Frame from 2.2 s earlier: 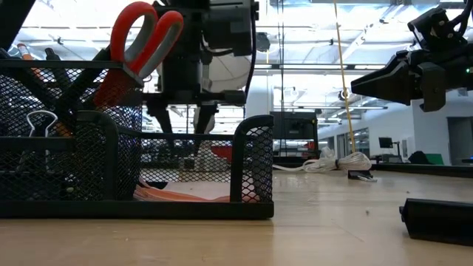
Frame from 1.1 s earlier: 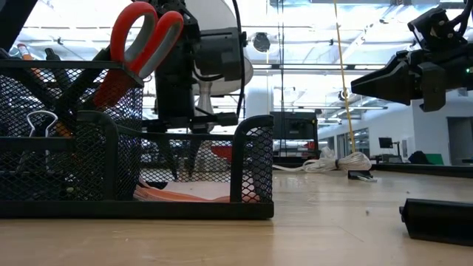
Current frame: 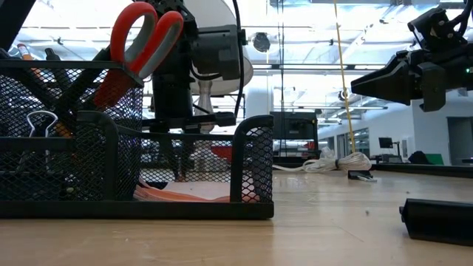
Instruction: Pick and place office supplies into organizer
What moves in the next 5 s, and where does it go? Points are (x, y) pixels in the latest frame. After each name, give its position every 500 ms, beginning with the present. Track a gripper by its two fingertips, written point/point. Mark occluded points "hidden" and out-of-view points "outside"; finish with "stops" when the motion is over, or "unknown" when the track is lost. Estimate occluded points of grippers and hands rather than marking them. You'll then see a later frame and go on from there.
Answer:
orange pencil: (180, 177) (178, 173) (176, 170) (165, 173) (159, 177) stops
robot's left gripper: (175, 181)/(177, 181) (179, 173)/(179, 173) (181, 170)/(181, 170) (172, 172)/(176, 172) (153, 170)/(174, 169) (147, 174)/(170, 174) (142, 188)/(165, 187) (144, 189)/(158, 188) (146, 189)/(155, 188) (153, 183)/(162, 182) (154, 182)/(159, 182)

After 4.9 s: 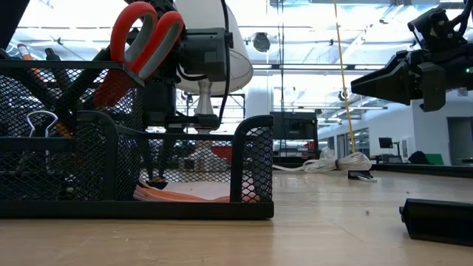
orange pencil: (159, 177) (159, 177) hidden hidden hidden hidden hidden hidden hidden (319, 178) (344, 178)
robot's left gripper: (153, 182)/(160, 182) (154, 182)/(158, 181) (157, 175)/(160, 175) (162, 169)/(162, 169) (162, 168)/(166, 168) (164, 157)/(182, 154) (153, 153)/(166, 154) (129, 161)/(150, 161) (142, 182)/(142, 182) (182, 166)/(182, 166) (202, 156)/(204, 156)

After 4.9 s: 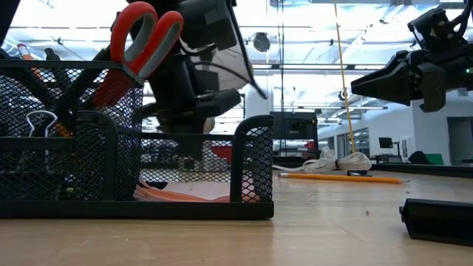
robot's left gripper: (198, 158)/(200, 158) (229, 93)/(229, 93) (182, 4)/outside (125, 39)/(122, 37) (110, 51)/(106, 48) (104, 49)/(99, 45) (107, 52)/(103, 48) stops
robot's right gripper: (355, 95)/(355, 90) (355, 96)/(355, 90) (355, 95)/(355, 89) (355, 91)/(354, 86) (353, 91)/(353, 83) (351, 61)/(351, 71) (350, 67)/(351, 78) (345, 100)/(344, 105) (351, 148)/(352, 150) (366, 170)/(368, 169) (378, 188)/(378, 184)

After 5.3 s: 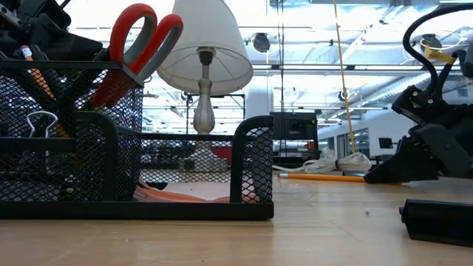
orange pencil: (344, 178) (341, 179) (338, 171) (320, 133) (292, 99) (263, 70) (233, 42) (225, 29) (224, 22) (224, 16) (219, 21)
robot's left gripper: (107, 52)/(103, 48) (107, 52)/(103, 48) (107, 52)/(103, 48) (107, 52)/(103, 48) (115, 32)/(111, 27) (121, 27)/(118, 19) (146, 40)/(141, 16) (190, 18)/outside (204, 12)/outside (205, 1)/outside outside
robot's right gripper: (379, 190)/(380, 187) (380, 190)/(380, 189) (374, 177)/(373, 177) (349, 135)/(348, 136) (306, 93)/(306, 93) (253, 51)/(253, 52) (242, 42)/(243, 43) (236, 31)/(236, 32) (235, 28)/(235, 29) (236, 22)/(236, 23) (234, 26)/(235, 28)

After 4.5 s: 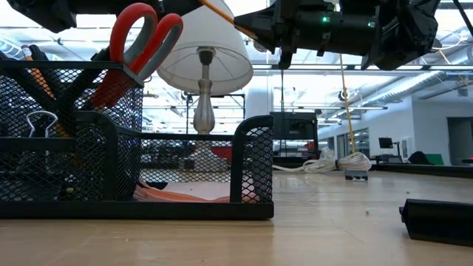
orange pencil: (224, 16) (219, 21) (213, 135) (208, 178) (208, 178) (209, 178) (211, 174) (214, 144) (230, 94) (245, 79) (251, 66)
robot's left gripper: (205, 1)/outside outside outside outside outside outside outside outside outside (202, 8)/outside (202, 29)/outside
robot's right gripper: (236, 22)/(236, 23) (234, 26)/(235, 28) (233, 19)/(234, 25) (246, 99)/(245, 100) (280, 170)/(272, 165) (274, 190)/(270, 185) (276, 198)/(275, 197) (259, 145)/(259, 144) (277, 99)/(277, 99) (289, 68)/(289, 68) (293, 47)/(293, 47)

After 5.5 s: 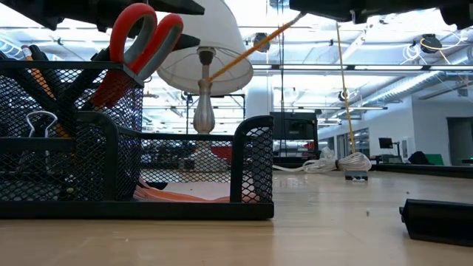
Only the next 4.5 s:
orange pencil: (255, 47) (277, 176) (281, 174) stops
robot's left gripper: (201, 40)/(204, 11) (198, 28)/outside (196, 34)/(196, 3) (195, 39)/(196, 9) (195, 40)/(196, 10) (195, 40)/(196, 10) (195, 40)/(196, 9) (195, 40)/(196, 10) (195, 42)/(195, 12) (194, 43)/(195, 13)
robot's right gripper: (290, 3)/(290, 3) (292, 10)/(292, 10) (296, 36)/(296, 38) (341, 101)/(328, 112) (362, 149)/(363, 153) (369, 162)/(368, 160) (358, 172)/(358, 168) (362, 182)/(360, 180) (358, 169)/(358, 169) (358, 158)/(357, 158)

